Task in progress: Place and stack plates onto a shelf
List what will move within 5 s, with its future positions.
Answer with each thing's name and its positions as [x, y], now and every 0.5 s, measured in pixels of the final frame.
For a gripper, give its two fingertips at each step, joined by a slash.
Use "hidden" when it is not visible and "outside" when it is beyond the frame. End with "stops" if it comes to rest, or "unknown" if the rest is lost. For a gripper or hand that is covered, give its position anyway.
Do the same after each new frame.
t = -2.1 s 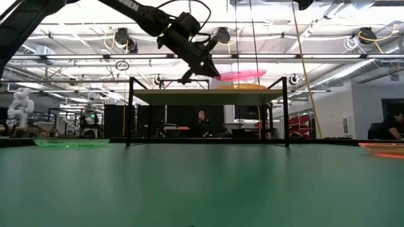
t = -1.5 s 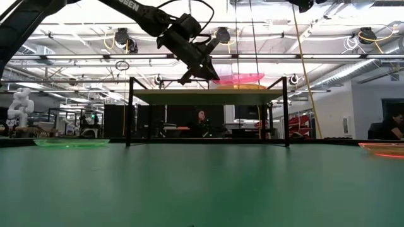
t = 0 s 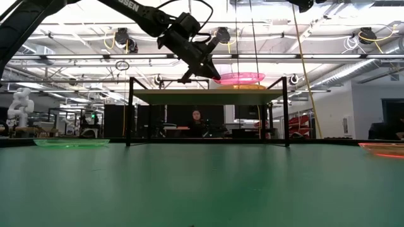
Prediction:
pink translucent plate: [239, 78] [239, 78] [239, 79] [239, 79] [239, 82] [240, 86] stops
robot's left gripper: [220, 78]/[220, 78] [220, 78]/[220, 78] [219, 79]/[220, 78] [219, 79]/[220, 78] [218, 81]/[221, 77] [218, 74]/[223, 68] [217, 21]/[219, 13] [200, 7]/outside outside outside [151, 1]/outside
robot's right gripper: outside outside outside outside outside outside outside outside outside outside [304, 46]/[300, 50]

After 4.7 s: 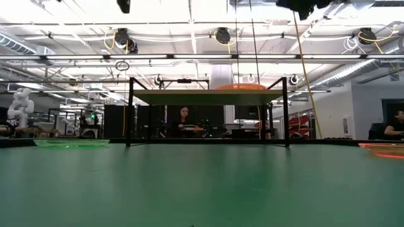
orange translucent plate: [395, 149] [395, 149] [395, 149] [395, 149] [395, 149] [389, 150] [375, 151] [370, 151] [367, 150] [362, 149] [357, 149]
robot's left gripper: outside [153, 6]/outside [160, 5]/outside [164, 14]/[162, 2] stops
robot's right gripper: outside/[277, 3] [322, 64]/[317, 68] [359, 108]/[352, 111] [353, 131]/[345, 132] [363, 135]/[353, 136] [357, 136]/[356, 136] [349, 131]/[348, 131] [312, 83]/[312, 83] [336, 115]/[328, 117] [342, 138]/[335, 140] [339, 140]/[338, 140]

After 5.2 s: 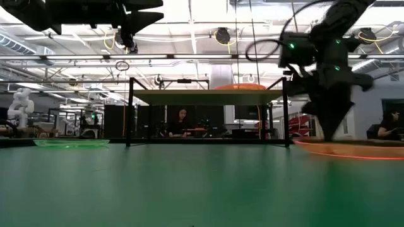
orange translucent plate: [355, 148] [300, 146] [291, 149] [288, 149] [284, 149] [280, 149] [280, 149] [280, 149] [276, 149] [258, 112] [219, 54]
robot's left gripper: [164, 15]/[162, 3] [164, 17]/[163, 6] [164, 19]/[163, 9] [164, 20]/[163, 10] [164, 22]/[163, 11] stops
robot's right gripper: [325, 132]/[325, 132] [242, 59]/[242, 59] [293, 94]/[288, 96] [332, 115]/[314, 112] [334, 148]/[315, 142] [319, 134]/[319, 134] [284, 44]/[284, 44] [323, 139]/[304, 132] [307, 150]/[305, 148] [289, 98]/[289, 98] [227, 37]/[227, 37]

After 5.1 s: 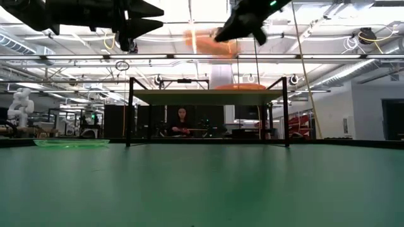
orange translucent plate: [211, 42] [185, 74] [183, 86] [182, 87] stops
green translucent plate: [72, 143] [72, 143] [72, 143] [72, 143] [72, 143] [72, 143] [72, 143] [72, 143] [71, 143] [91, 101] [126, 75]
robot's left gripper: [163, 23]/[164, 12] [161, 10]/outside [161, 11]/[161, 0] [161, 12]/[161, 1] [159, 39]/[162, 32] [112, 96]/[117, 94] [82, 132]/[88, 134] [76, 144]/[81, 148] [83, 145]/[83, 145] [107, 91]/[107, 91] [135, 44]/[135, 44]
robot's right gripper: [219, 41]/[219, 41] [189, 72]/[189, 72] [186, 80]/[186, 80] [184, 80]/[183, 78] [217, 34]/[215, 33] outside [279, 4]/[274, 7] [279, 3]/[274, 6] [279, 3]/[274, 7] [279, 7]/[275, 10] outside

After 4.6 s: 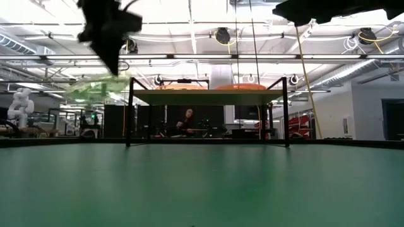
green translucent plate: [99, 88] [133, 72] [166, 55] [173, 63] [179, 70] [183, 75] [181, 78] [180, 81] [178, 80] [176, 80] [178, 86]
robot's left gripper: [116, 78]/[116, 78] [138, 42]/[138, 42] [171, 41]/[171, 41] [186, 63]/[186, 63] [185, 64]/[185, 64] [186, 66]/[186, 66] [185, 71]/[185, 71] [186, 74]/[187, 74] [186, 74]/[187, 74] [181, 73]/[181, 74] [184, 89]/[184, 89]
robot's right gripper: [279, 7]/[275, 10] outside outside outside [321, 2]/[315, 5] [326, 70]/[318, 68] stops

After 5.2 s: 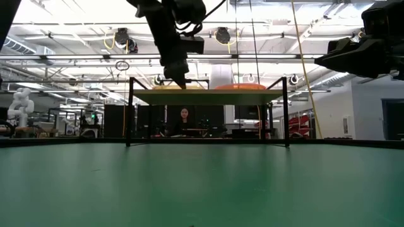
robot's left gripper: [185, 88]/[185, 88] [185, 86]/[186, 87] [184, 79]/[185, 83] [176, 25]/[178, 23] [172, 12]/[174, 9] [149, 17]/[148, 9] [146, 19]/[145, 11] stops
robot's right gripper: [325, 67]/[318, 66] [325, 67]/[318, 66] [325, 67]/[318, 66] [325, 66]/[317, 65] [325, 65]/[317, 64] [322, 45]/[315, 45] [333, 7]/[322, 16] [362, 38]/[348, 49] outside outside outside

